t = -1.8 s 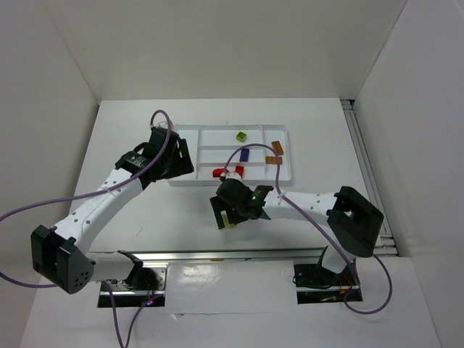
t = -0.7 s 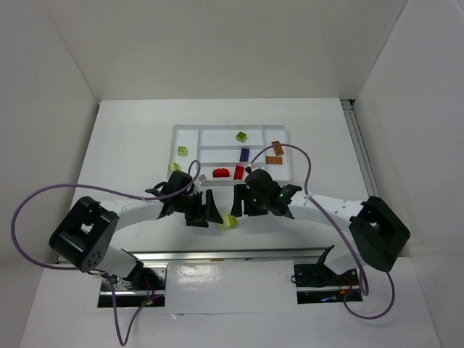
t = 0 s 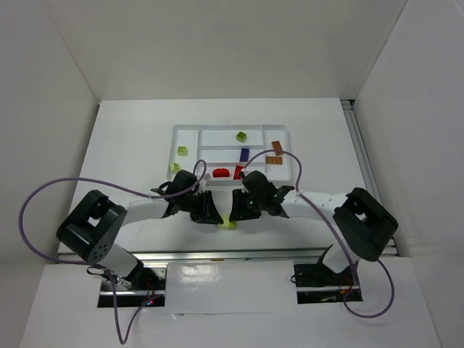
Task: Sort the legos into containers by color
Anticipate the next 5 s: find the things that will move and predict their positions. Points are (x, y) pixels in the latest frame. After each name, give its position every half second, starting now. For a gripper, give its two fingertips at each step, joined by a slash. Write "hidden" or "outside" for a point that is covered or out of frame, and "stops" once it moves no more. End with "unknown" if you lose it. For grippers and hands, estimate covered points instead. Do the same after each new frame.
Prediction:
pale green sloped lego: (223, 221) (223, 220) (222, 217) (216, 205) (219, 197) (217, 185) (217, 176) stops
pale green sloped lego: (228, 221) (228, 220) (227, 217) (220, 207) (224, 199) (223, 187) (223, 178) stops
lime green lego: (233, 223) (234, 221) (233, 218) (225, 208) (230, 201) (230, 188) (230, 180) stops
robot's left gripper: (218, 222)/(221, 221) (220, 220)/(220, 220) (219, 217)/(219, 217) (218, 205)/(218, 205) (223, 198)/(223, 198) (219, 187)/(219, 187) (216, 177)/(216, 177) (217, 179)/(217, 179) (217, 180)/(217, 180) (217, 180)/(217, 180) (213, 179)/(218, 182)
robot's right gripper: (230, 219)/(239, 218) (233, 215)/(237, 215) (235, 215)/(250, 213) (231, 227)/(251, 218) (237, 210)/(260, 204) (240, 195)/(258, 193) (241, 192)/(246, 187) (234, 196)/(236, 189) (229, 191)/(228, 184) (228, 187)/(227, 182) (229, 183)/(228, 181)

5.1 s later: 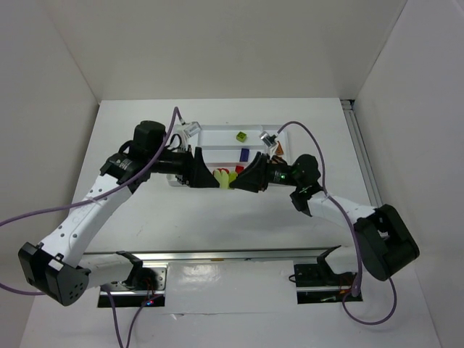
pale green sloped lego: (218, 178) (220, 180) (219, 186) (218, 188) (198, 176) (184, 171) (185, 170) (187, 170) (191, 171) (199, 173) (199, 173)
pale green sloped lego: (225, 179) (227, 182) (226, 187) (225, 188) (206, 177) (191, 171) (192, 168) (194, 168) (198, 170) (206, 173) (207, 173)
lime green lego: (233, 179) (235, 181) (234, 186) (232, 186) (238, 161) hidden hidden hidden (224, 140) stops
robot's left gripper: (210, 179)/(219, 183) (209, 179)/(219, 186) (218, 181)/(224, 188) (223, 185)/(225, 187) (201, 173)/(206, 174) (185, 168)/(191, 167) (187, 168)/(193, 166) (188, 168)/(194, 166) (195, 169)/(200, 169) (204, 171)/(206, 171) (205, 170)/(206, 171)
robot's right gripper: (230, 183)/(229, 180) (234, 185)/(234, 182) (231, 190)/(231, 186) (229, 191)/(229, 187) (234, 164)/(238, 162) (230, 135)/(238, 136) (224, 130)/(232, 130) (221, 130)/(239, 130) (227, 161)/(243, 159) (214, 183)/(222, 173) (207, 183)/(213, 176)

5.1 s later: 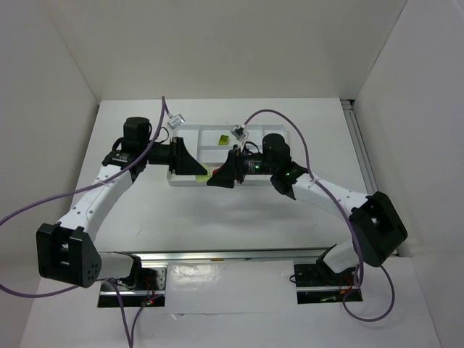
pale green sloped lego: (199, 173) (199, 173) (201, 171) (206, 166) (206, 165) (203, 165) (181, 158) (182, 146) (188, 137) (189, 136) hidden
pale green sloped lego: (207, 173) (207, 173) (209, 171) (213, 166) (213, 165) (215, 167) (234, 159) (232, 159) (216, 157) (186, 150) (180, 156)
robot's left gripper: (205, 170)/(206, 172) (205, 171)/(206, 172) (205, 171)/(207, 173) (205, 172)/(207, 175) (207, 169)/(208, 172) (205, 170)/(206, 171) (182, 160)/(186, 158) (180, 147)/(185, 145) (173, 138)/(191, 131) (139, 123)/(160, 112) (142, 129)/(162, 119)
robot's right gripper: (207, 182)/(212, 176) (204, 179)/(206, 176) (206, 177)/(208, 175) (212, 172)/(214, 169) (212, 172)/(213, 170) (213, 172)/(215, 170) (232, 163)/(238, 162) (233, 166)/(240, 165) (213, 164)/(219, 162) (183, 156)/(190, 154) (197, 146)/(220, 143)

